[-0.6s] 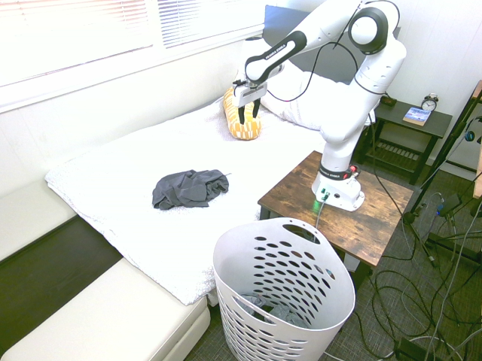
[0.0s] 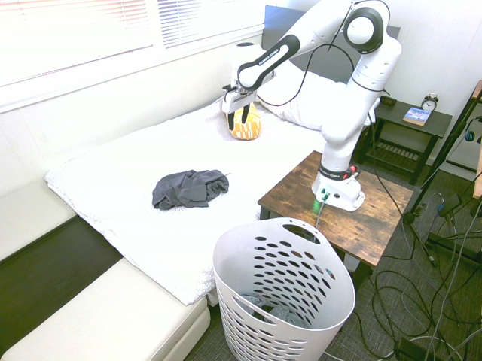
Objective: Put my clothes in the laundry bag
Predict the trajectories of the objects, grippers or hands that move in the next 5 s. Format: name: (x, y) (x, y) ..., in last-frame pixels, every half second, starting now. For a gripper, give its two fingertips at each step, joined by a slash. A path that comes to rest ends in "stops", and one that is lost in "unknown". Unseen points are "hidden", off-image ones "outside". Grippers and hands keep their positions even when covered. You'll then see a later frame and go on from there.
dark gray shirt: (190, 189) (190, 189) (190, 189) (190, 189) (190, 189) (190, 189) (189, 189) (188, 185) (188, 162) (206, 143) (292, 196)
robot gripper: (231, 129)/(243, 123) (219, 153)/(229, 145) (208, 176)/(215, 167) (197, 198)/(202, 187) (198, 199)/(204, 189) (199, 199)/(204, 190) (198, 194)/(201, 188) (196, 181)/(198, 178) (195, 138)/(196, 134) (214, 98)/(215, 94) (305, 143)/(304, 138)

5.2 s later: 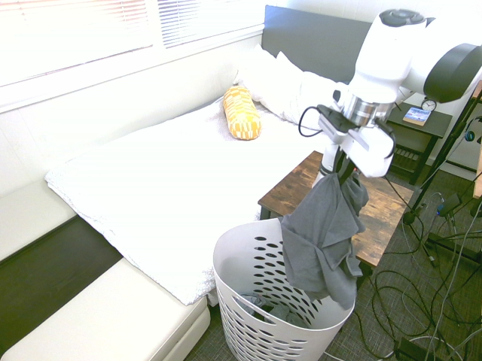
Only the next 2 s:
dark gray shirt: (324, 238) (318, 243) (280, 314) stops
robot gripper: (339, 186)/(335, 180) (335, 205)/(331, 199) (330, 211)/(325, 200) (297, 183)/(293, 166) (244, 118)/(252, 108)

